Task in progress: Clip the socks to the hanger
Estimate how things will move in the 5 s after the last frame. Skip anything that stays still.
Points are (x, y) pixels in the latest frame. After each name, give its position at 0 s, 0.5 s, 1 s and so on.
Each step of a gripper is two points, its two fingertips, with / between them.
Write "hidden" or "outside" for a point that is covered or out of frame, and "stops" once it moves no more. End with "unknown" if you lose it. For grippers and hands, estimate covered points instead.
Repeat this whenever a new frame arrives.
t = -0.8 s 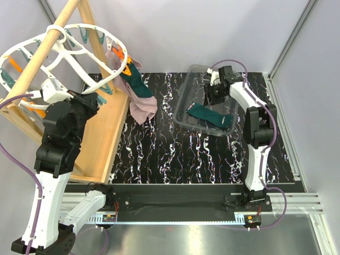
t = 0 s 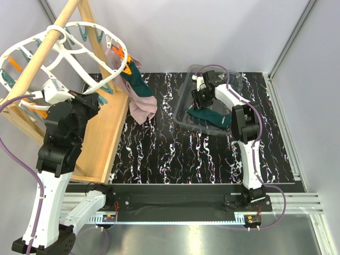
dark green sock: (209, 116) (208, 114) (201, 103) (174, 105) (150, 110) (127, 115) (123, 114) (120, 114) (118, 114) stops
robot's left gripper: (95, 95)/(95, 95) (95, 95)/(95, 95) (95, 96)/(95, 96) (96, 95)/(96, 95) (98, 94)/(98, 94) (98, 94)/(98, 94) (99, 94)/(99, 94) (99, 94)/(99, 94) (99, 94)/(99, 94) (99, 94)/(99, 94) (101, 102)/(108, 97)
robot's right gripper: (195, 110)/(201, 108) (198, 106)/(198, 106) (198, 90)/(198, 90) (174, 98)/(174, 98) (138, 105)/(138, 105) (128, 106)/(128, 106) (125, 105)/(125, 105) (121, 104)/(121, 104) (116, 103)/(116, 103) stops

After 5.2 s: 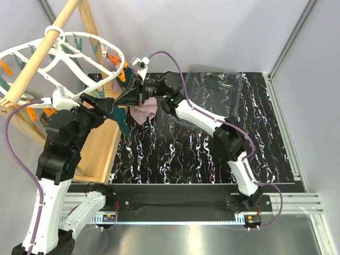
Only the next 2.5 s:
dark green sock: (117, 115) (102, 114) stops
robot's left gripper: (102, 107)/(111, 99) (96, 116)/(108, 108) (114, 120)/(125, 119) (139, 127)/(149, 128) (138, 145)/(148, 148) (147, 152)/(152, 153)
robot's right gripper: (113, 104)/(113, 104) (113, 107)/(112, 104) (132, 102)/(141, 95) (186, 130)/(203, 126) (207, 144)/(219, 146) (208, 151)/(215, 160)

